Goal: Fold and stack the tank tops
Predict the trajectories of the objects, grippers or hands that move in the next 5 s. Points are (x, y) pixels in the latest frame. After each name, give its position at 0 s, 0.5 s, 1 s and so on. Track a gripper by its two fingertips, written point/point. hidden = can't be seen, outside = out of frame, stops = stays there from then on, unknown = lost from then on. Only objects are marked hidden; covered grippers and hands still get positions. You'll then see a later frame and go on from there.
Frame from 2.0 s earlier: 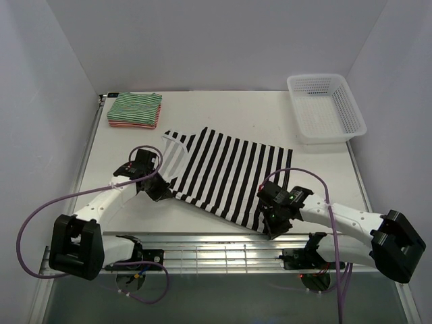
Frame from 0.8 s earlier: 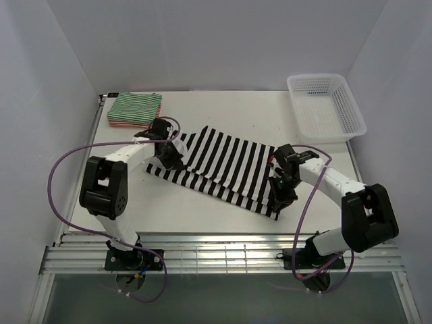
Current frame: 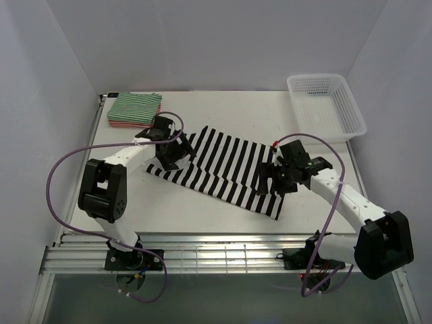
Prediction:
black and white striped tank top: (219, 171) (218, 173) (213, 175) (213, 176) (213, 176) (213, 176) (213, 176) (213, 176) (213, 176) (212, 177) (211, 182)
robot's left gripper: (179, 167)/(195, 156) (173, 178)/(188, 165) (164, 186)/(181, 173) (178, 130)/(196, 125) (184, 137)/(195, 136) (186, 137)/(186, 137) (180, 139)/(180, 139) (180, 137)/(180, 137) (180, 138)/(180, 138) (177, 141)/(177, 141) (172, 159)/(172, 159)
robot's right gripper: (257, 193)/(276, 192) (250, 200)/(268, 200) (248, 187)/(266, 185) (255, 142)/(274, 142) (258, 143)/(277, 143) (259, 146)/(277, 146) (260, 140)/(279, 142) (262, 140)/(274, 142) (268, 141)/(268, 141) (274, 145)/(274, 145) (274, 160)/(274, 160)

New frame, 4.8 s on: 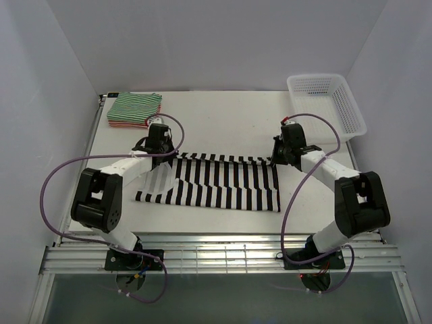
black and white striped tank top: (211, 181) (211, 184) (211, 186) (209, 186) (210, 184) (218, 172) (221, 168) stops
robot's left gripper: (173, 153)/(173, 153) (172, 167)/(172, 167) (171, 176)/(172, 175) (161, 170)/(179, 159) (174, 163)/(190, 152) (218, 130)/(233, 122) (231, 127)/(245, 122) (225, 132)/(242, 128) (194, 214)/(212, 208) (199, 221)/(212, 216) (206, 225)/(215, 222)
robot's right gripper: (273, 158)/(273, 158) (274, 166)/(274, 166) (273, 179)/(275, 180) (258, 170)/(277, 170) (246, 177)/(262, 177) (230, 214)/(244, 210) (222, 219)/(237, 215) (234, 200)/(251, 198) (252, 210)/(269, 212) (250, 211)/(267, 213) (252, 211)/(265, 213)

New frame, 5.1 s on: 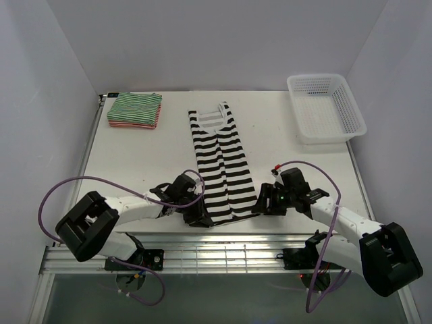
black and white striped tank top: (222, 167) (222, 166) (221, 161) (219, 148) (218, 144) stops
robot's left gripper: (209, 226)/(213, 224) (212, 226)/(212, 226) (216, 213)/(216, 213) (210, 173)/(210, 173) (204, 157)/(204, 157) (199, 146)/(199, 146) (199, 144)/(199, 144) (192, 150)/(208, 140) (193, 179)/(209, 170) (198, 178)/(207, 172) (205, 176)/(205, 176)
robot's right gripper: (252, 211)/(263, 213) (258, 215)/(258, 215) (256, 201)/(256, 201) (250, 166)/(250, 166) (244, 147)/(244, 147) (239, 137)/(239, 137) (237, 136)/(237, 136) (229, 138)/(245, 140) (241, 161)/(257, 164) (242, 163)/(257, 167) (247, 165)/(251, 167)

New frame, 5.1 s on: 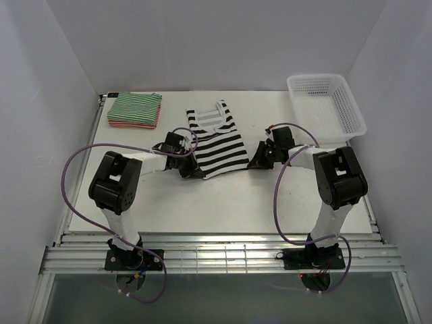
black and white striped tank top: (217, 141) (222, 151) (226, 165) (226, 166) (227, 163) (227, 159) (226, 156) (224, 155) stops
robot's left gripper: (205, 176)/(205, 176) (203, 182)/(203, 182) (204, 184)/(204, 184) (205, 177)/(205, 177) (203, 161)/(203, 161) (199, 150)/(199, 150) (197, 146)/(197, 146) (188, 147)/(201, 135) (198, 141)/(212, 130) (200, 140)/(213, 129) (197, 135)/(212, 127)
robot's right gripper: (248, 167)/(248, 167) (253, 174)/(253, 174) (263, 184)/(263, 184) (264, 173)/(264, 173) (260, 156)/(260, 156) (254, 139)/(254, 139) (246, 131)/(246, 131) (237, 129)/(247, 131) (227, 129)/(239, 132) (223, 130)/(234, 134) (232, 125)/(245, 127)

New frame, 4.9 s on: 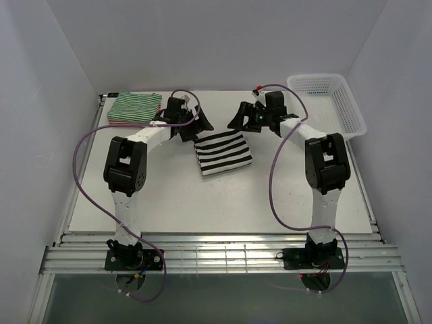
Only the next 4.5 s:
black and white striped tank top: (223, 153) (223, 153) (212, 146) (201, 139) (174, 113) (155, 101) (150, 87) (144, 90) (139, 96) (134, 102)
robot's left gripper: (198, 137)/(213, 129) (191, 155)/(207, 148) (205, 158)/(208, 157) (192, 139)/(192, 139) (161, 102)/(161, 102) (145, 91)/(145, 91) (136, 78)/(136, 78) (123, 85)/(123, 85) (117, 98)/(117, 98) (105, 101)/(124, 100)
robot's right gripper: (228, 126)/(241, 129) (245, 147)/(261, 148) (255, 143)/(273, 143) (264, 144)/(283, 142) (271, 144)/(292, 142) (273, 145)/(294, 143) (271, 147)/(291, 145) (273, 149)/(293, 147) (274, 151)/(294, 150) (274, 152)/(294, 151)

